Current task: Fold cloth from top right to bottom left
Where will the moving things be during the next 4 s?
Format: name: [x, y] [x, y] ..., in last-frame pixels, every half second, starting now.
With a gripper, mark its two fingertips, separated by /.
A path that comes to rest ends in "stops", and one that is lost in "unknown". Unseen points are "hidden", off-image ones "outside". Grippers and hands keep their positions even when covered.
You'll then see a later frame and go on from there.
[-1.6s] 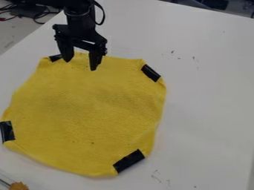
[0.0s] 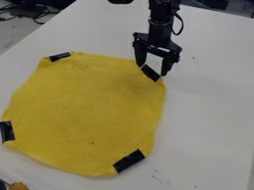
yellow cloth with taped corners: [85, 112] [85, 111] [84, 110] [87, 108] [88, 108] [79, 113] [73, 113] [67, 118] [65, 119]
black robot gripper: [140, 67]/[163, 76] [142, 68]/[158, 75] [145, 70]/[153, 75] [144, 62]/[150, 65] [126, 62]/[133, 65] [84, 84]/[91, 85] [62, 106]/[69, 106] [49, 116]/[62, 115] [39, 113]/[64, 111]

